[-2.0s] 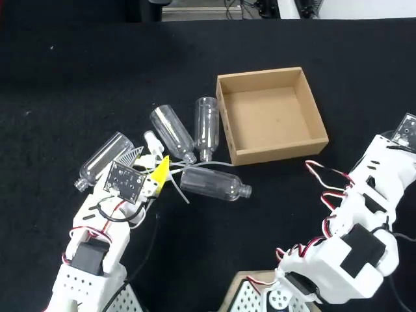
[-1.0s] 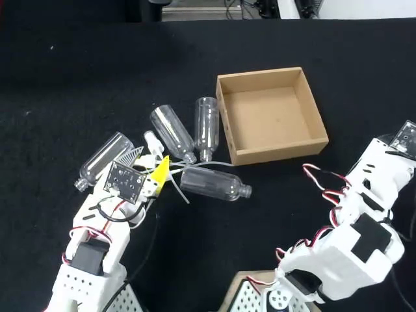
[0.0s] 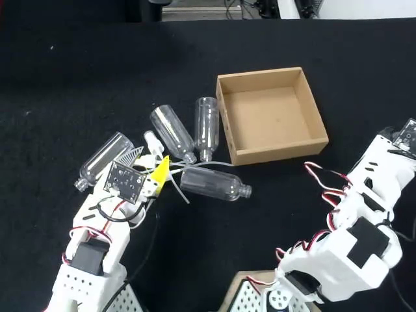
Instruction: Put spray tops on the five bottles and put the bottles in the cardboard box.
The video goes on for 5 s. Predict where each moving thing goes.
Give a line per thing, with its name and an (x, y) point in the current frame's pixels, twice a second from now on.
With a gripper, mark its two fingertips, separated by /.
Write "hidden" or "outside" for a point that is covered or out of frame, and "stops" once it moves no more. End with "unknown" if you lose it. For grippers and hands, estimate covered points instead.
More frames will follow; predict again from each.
clear bottle with white spray top: (398, 140) (399, 139) (401, 137) (398, 138) (397, 137) (397, 139) (395, 141) (399, 141) (382, 125) (283, 79) (255, 74)
right gripper: (390, 129)/(408, 144) (391, 128)/(408, 143) (394, 124)/(411, 139) (387, 130)/(406, 144) (385, 130)/(403, 145) (383, 132)/(402, 146) (380, 135)/(400, 149) (384, 138)/(403, 151) (367, 124)/(389, 135) (267, 78)/(297, 80) (240, 72)/(267, 70)

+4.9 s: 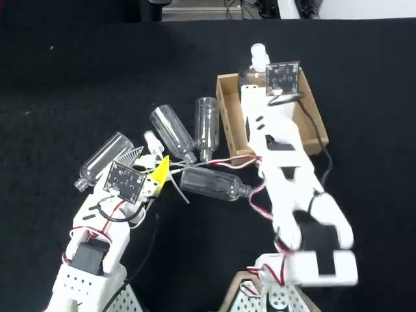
clear bottle with white spray top: (257, 74) (247, 74) (236, 74) (231, 76) (234, 80) (237, 84) stops
right gripper: (242, 72)/(269, 70) (233, 73)/(259, 71) (223, 75)/(248, 72) (218, 77)/(243, 74) (220, 80)/(246, 78) (221, 83)/(248, 81) (222, 81)/(249, 79) (223, 82)/(252, 80) (224, 85)/(258, 82) (228, 95)/(263, 92) (232, 104)/(264, 100)

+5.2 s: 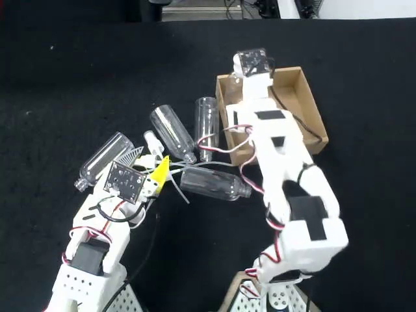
clear plastic bottle: (105, 161) (105, 161) (105, 161) (105, 161) (105, 161) (105, 161) (105, 161) (104, 161) (103, 161) (102, 159) (98, 148)
left gripper: (143, 147)/(168, 156) (143, 147)/(168, 156) (143, 147)/(168, 156) (125, 146)/(153, 152) (82, 143)/(113, 143) (38, 140)/(73, 133) (51, 161)/(82, 157) (59, 177)/(86, 176) (41, 171)/(70, 170) (53, 178)/(84, 178) (42, 162)/(77, 161)
right gripper: (234, 107)/(264, 103) (233, 106)/(262, 102) (235, 104)/(262, 100) (225, 108)/(251, 103) (194, 129)/(216, 119) (162, 150)/(181, 135) (162, 153)/(180, 139) stops

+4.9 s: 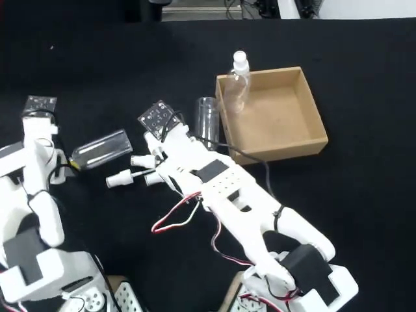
clear plastic bottle: (99, 151) (97, 139) (99, 139) (102, 142) (107, 154) (108, 152) (107, 157) (98, 154) (89, 151) (91, 149) (101, 148)
left gripper: (44, 168)/(79, 168) (33, 144)/(69, 136) (38, 141)/(72, 127) (66, 144)/(98, 125) (83, 157)/(107, 133) (77, 137)/(105, 113) (82, 162)/(112, 141) (75, 159)/(108, 140) (67, 156)/(104, 139) (59, 161)/(98, 147) (50, 172)/(90, 159)

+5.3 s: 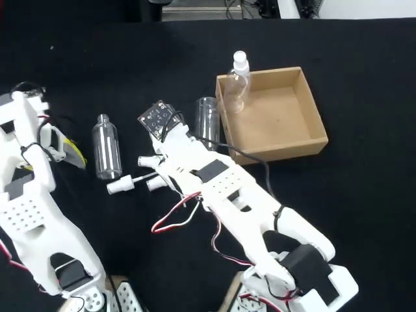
clear plastic bottle: (107, 148) (109, 147) (109, 147) (112, 146) (111, 136) (109, 135) (146, 162) hidden hidden (366, 198) (387, 205)
left gripper: (44, 178)/(86, 167) (42, 198)/(77, 185) (40, 207)/(70, 193) (39, 207)/(68, 192) (39, 207)/(68, 192) (38, 205)/(68, 190) (56, 204)/(88, 191) (74, 206)/(106, 195) (81, 208)/(112, 198) stops
right gripper: (161, 156)/(179, 142) (131, 151)/(154, 137) (103, 146)/(131, 134) (100, 144)/(126, 134) (100, 138)/(123, 128) (96, 134)/(119, 122) (131, 161)/(153, 145) (224, 188)/(248, 174) (340, 205)/(367, 200) (354, 197)/(378, 193) (376, 200)/(399, 198)

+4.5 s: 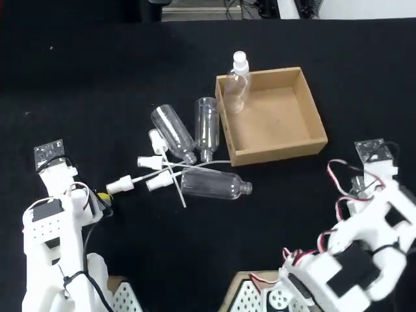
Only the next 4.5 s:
clear plastic bottle: (366, 198) (387, 205) (388, 199) (381, 189) (372, 177) (370, 178) (368, 179) (370, 144) (290, 145) (232, 155)
right gripper: (354, 197)/(378, 193) (376, 200)/(399, 198) (376, 197)/(399, 194) (369, 189)/(392, 184) (361, 178)/(384, 173) (359, 179)/(381, 173) (357, 180)/(379, 174) (358, 145)/(382, 139) (277, 148)/(304, 137) (218, 158)/(246, 146)

